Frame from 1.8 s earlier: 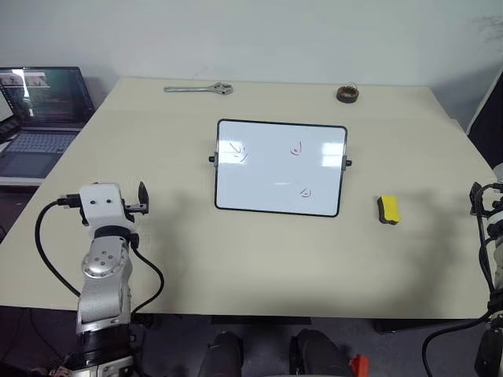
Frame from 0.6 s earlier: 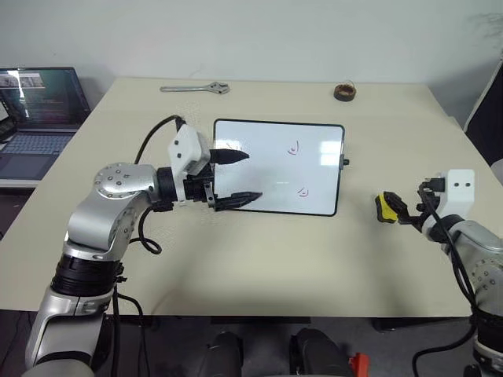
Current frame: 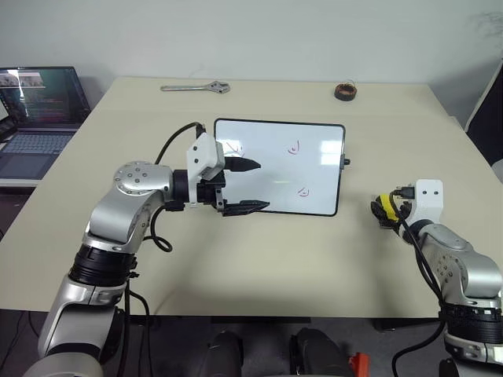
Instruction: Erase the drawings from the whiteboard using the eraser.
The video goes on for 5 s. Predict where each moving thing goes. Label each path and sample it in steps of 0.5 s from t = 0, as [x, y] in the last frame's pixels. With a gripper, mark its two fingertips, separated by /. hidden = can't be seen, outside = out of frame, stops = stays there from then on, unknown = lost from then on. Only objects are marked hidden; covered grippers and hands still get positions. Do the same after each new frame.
yellow and black eraser: [388, 210] [388, 208] [355, 180] [326, 158] [301, 160] [298, 152] [291, 159] [289, 155] [291, 142] [304, 170] [333, 216]
left gripper: [261, 166]/[270, 203] [255, 170]/[265, 207] [235, 166]/[253, 197] [225, 163]/[247, 191] [227, 165]/[248, 193] [228, 167]/[248, 195] [227, 169]/[247, 197] [226, 171]/[246, 199] [225, 174]/[244, 202] [220, 185]/[240, 212] [221, 198]/[239, 226]
right gripper: [371, 202]/[408, 199] [376, 202]/[399, 199] [342, 177]/[362, 171] [315, 158]/[332, 149] [296, 166]/[311, 154] [292, 157]/[308, 145] [286, 164]/[301, 152] [284, 160]/[299, 148] [283, 147]/[299, 136] [293, 172]/[309, 162] [320, 219]/[337, 207]

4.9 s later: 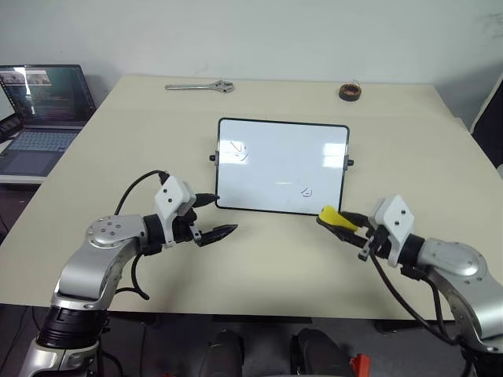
yellow and black eraser: [336, 221] [319, 196] [313, 192] [314, 202] [320, 183] [308, 176] [302, 191] [299, 192] [302, 202] [282, 186] [244, 146]
left gripper: [220, 196]/[238, 225] [226, 203]/[241, 232] [230, 205]/[244, 234] [232, 204]/[245, 234] [233, 203]/[247, 233] [233, 203]/[247, 233] [232, 203]/[247, 232] [207, 180]/[229, 205] [179, 182]/[207, 201] [166, 180]/[196, 196] [177, 171]/[205, 188]
right gripper: [322, 224]/[340, 211] [310, 200]/[325, 188] [306, 197]/[319, 184] [308, 207]/[320, 194] [314, 188]/[327, 177] [303, 183]/[315, 169] [296, 196]/[310, 184] [287, 194]/[303, 183] [289, 204]/[305, 193] [270, 188]/[285, 177] [236, 151]/[249, 138]

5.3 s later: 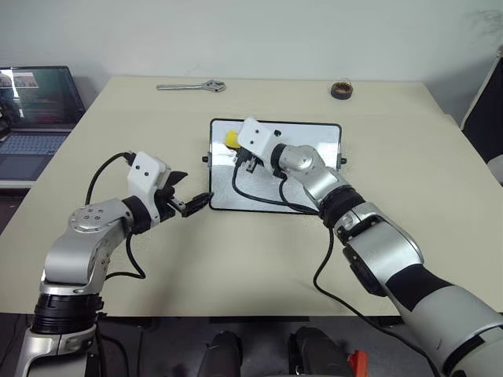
yellow and black eraser: [238, 142] [232, 145] [234, 153] [243, 140] [243, 150] [246, 169] [254, 145] [276, 153] [329, 179] [384, 207] [385, 213]
left gripper: [188, 174]/[214, 192] [188, 177]/[213, 196] [192, 181]/[217, 201] [194, 183]/[218, 202] [194, 184]/[218, 204] [196, 185]/[220, 205] [197, 184]/[221, 204] [217, 182]/[238, 206] [262, 180]/[275, 211] [321, 190]/[324, 229] [324, 200]/[325, 238]
right gripper: [234, 149]/[245, 135] [228, 152]/[237, 137] [232, 161]/[238, 144] [240, 148]/[246, 132] [241, 159]/[245, 142] [245, 177]/[247, 160] [251, 152]/[259, 137] [267, 156]/[281, 144] [316, 177]/[336, 171] [371, 202]/[396, 198] [365, 207]/[402, 200]

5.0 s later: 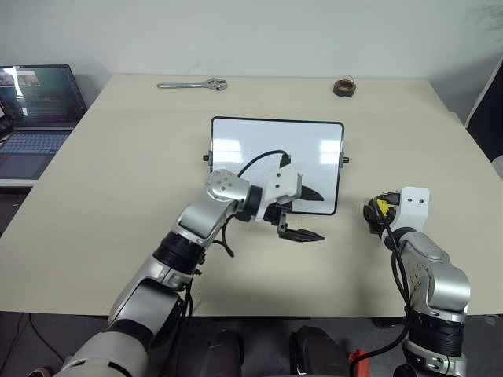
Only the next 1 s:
left gripper: [324, 200]/[325, 238] [234, 185]/[254, 213] [160, 185]/[198, 191]
right gripper: [365, 207]/[402, 200] [362, 174]/[402, 168] [351, 205]/[389, 198]

